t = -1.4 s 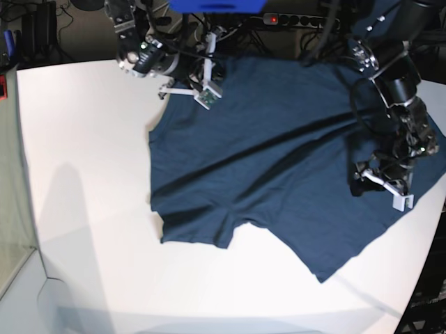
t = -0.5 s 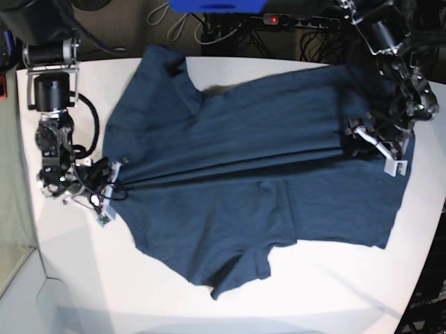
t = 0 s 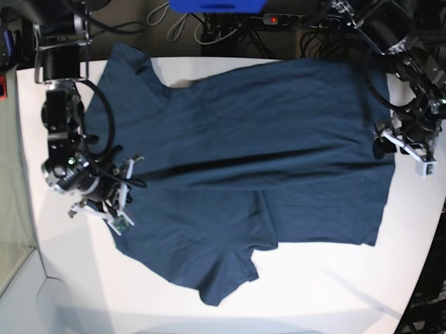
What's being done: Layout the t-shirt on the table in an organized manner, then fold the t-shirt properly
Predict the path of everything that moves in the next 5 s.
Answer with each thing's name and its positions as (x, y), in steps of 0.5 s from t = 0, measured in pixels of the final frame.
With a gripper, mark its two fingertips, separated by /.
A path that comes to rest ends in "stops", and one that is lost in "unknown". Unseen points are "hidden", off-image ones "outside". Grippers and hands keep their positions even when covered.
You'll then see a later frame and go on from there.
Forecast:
dark blue t-shirt: (236, 161) (236, 162) (236, 163) (232, 160) (229, 159) (229, 161) (229, 161) (229, 161) (227, 171) (203, 185) (203, 185)
robot's left gripper: (400, 154)/(377, 156) (369, 132)/(347, 133) (397, 118)/(377, 120) (416, 154)/(392, 154) (352, 211)/(329, 210) (353, 222)/(333, 229) (388, 225)/(364, 229) (375, 141)/(349, 141) (358, 173)/(335, 176) (350, 215)/(327, 219) (360, 159)/(335, 160)
robot's right gripper: (125, 200)/(124, 201) (155, 228)/(155, 228) (131, 219)/(131, 219) (126, 194)/(125, 194) (112, 200)/(111, 201) (101, 174)/(100, 174) (115, 185)/(114, 185) (159, 184)/(158, 185) (147, 195)/(146, 195) (105, 220)/(104, 220) (130, 206)/(129, 206)

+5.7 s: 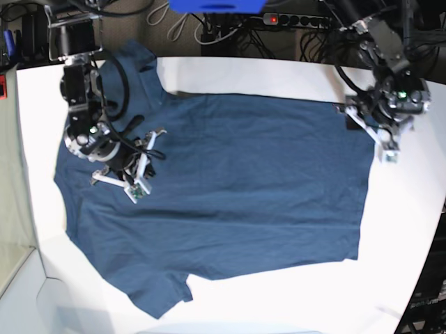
dark blue t-shirt: (203, 184) (203, 184) (203, 184) (203, 183) (202, 180) (205, 178) (207, 176) (207, 176) (207, 176) (208, 174) (209, 171)
robot's left gripper: (378, 126)/(351, 124) (359, 243)/(334, 247) (351, 256)/(351, 256) (328, 229)/(328, 229) (325, 188)/(325, 188) (331, 198)/(331, 198) (369, 258)/(369, 258) (366, 222)/(366, 222) (356, 224)/(356, 224) (370, 219)/(363, 223) (369, 219)/(363, 222)
robot's right gripper: (151, 176)/(150, 177) (158, 148)/(157, 149) (161, 124)/(160, 124) (169, 114)/(168, 115) (168, 119)/(167, 120) (167, 116)/(167, 117) (157, 106)/(156, 107) (169, 130)/(169, 131) (224, 113)/(223, 114) (197, 90)/(196, 90) (165, 96)/(164, 96)

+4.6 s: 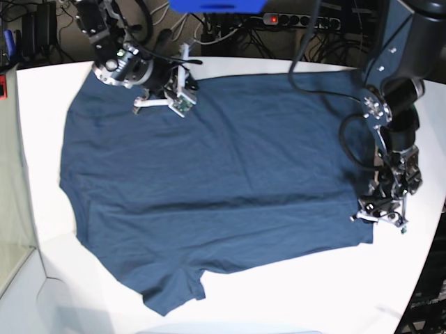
dark blue t-shirt: (208, 173) (209, 170) (210, 169) (210, 170) (210, 176) (216, 180) (218, 180) (219, 179) (221, 176) (222, 172) (222, 169)
robot's left gripper: (369, 219)/(363, 222) (369, 219)/(363, 223) (379, 247)/(373, 250) (345, 164)/(338, 166) (354, 205)/(347, 207) (375, 219)/(368, 222) (385, 213)/(379, 215) (360, 182)/(353, 184) (366, 172)/(359, 173) (365, 155)/(357, 155) (369, 173)/(361, 173)
robot's right gripper: (192, 90)/(191, 90) (161, 95)/(161, 96) (169, 108)/(168, 109) (136, 148)/(135, 149) (129, 139)/(128, 140) (119, 150)/(118, 151) (102, 170)/(101, 170) (110, 143)/(109, 144) (97, 139)/(96, 139) (93, 139)/(92, 140) (94, 156)/(93, 156)

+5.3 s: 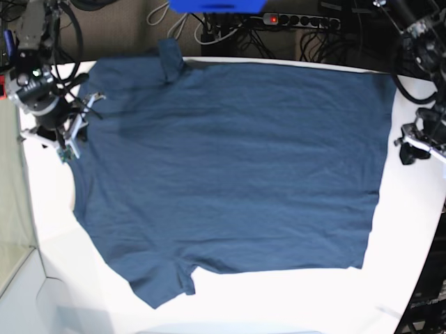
robot's left gripper: (416, 158)/(402, 162) (403, 95)/(381, 97) (401, 83)/(376, 85) (392, 88)/(383, 89) (389, 88)/(382, 89) (388, 88)/(381, 89) (387, 88)/(380, 89) (393, 97)/(386, 98) (401, 119)/(393, 119) (409, 90)/(389, 92) (396, 86)/(382, 89)
robot's right gripper: (84, 142)/(72, 148) (75, 95)/(53, 103) (75, 91)/(53, 99) (75, 86)/(54, 94) (121, 61)/(99, 71) (123, 61)/(101, 70) (125, 66)/(111, 72) (114, 73)/(113, 73) (102, 87)/(101, 87) stops

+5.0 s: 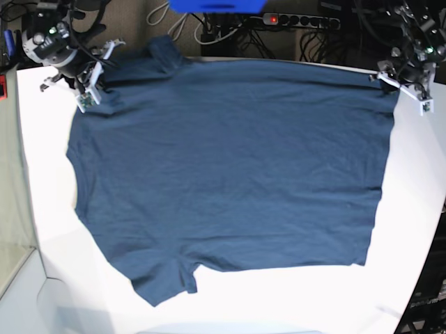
dark blue t-shirt: (224, 167) (224, 168) (221, 177) (220, 190) (220, 198) stops
robot's left gripper: (396, 86)/(382, 89) (389, 89)/(388, 89) (398, 130)/(397, 130) (388, 156)/(387, 156) (395, 165)/(394, 165) (387, 162)/(386, 162) (386, 168)/(385, 169) (402, 170)/(383, 176) (391, 145)/(373, 151) stops
robot's right gripper: (102, 86)/(101, 87) (101, 92)/(100, 92) (98, 112)/(97, 113) (96, 136)/(95, 136) (94, 158)/(92, 159) (99, 162)/(98, 163) (102, 166)/(101, 167) (104, 155)/(82, 167) (119, 121)/(97, 133) (121, 117)/(111, 123) (99, 168)/(97, 169)

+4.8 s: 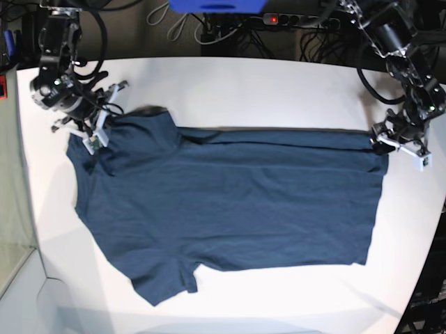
robot's left gripper: (392, 144)/(375, 150) (392, 144)/(375, 150) (395, 142)/(377, 148) (397, 139)/(375, 147) (397, 139)/(375, 147) (397, 139)/(374, 147) (389, 140)/(381, 143) (387, 134)/(386, 134) (399, 160)/(398, 160) (402, 174)/(401, 174) (415, 160)/(414, 161)
robot's right gripper: (111, 127)/(109, 128) (108, 199)/(106, 200) (129, 192)/(127, 194) (103, 161)/(84, 172) (99, 143)/(80, 153) (87, 131)/(68, 140) (87, 136)/(82, 138) (80, 123)/(79, 124) (61, 149)/(59, 150) (58, 163)/(56, 164) (58, 171)/(57, 172)

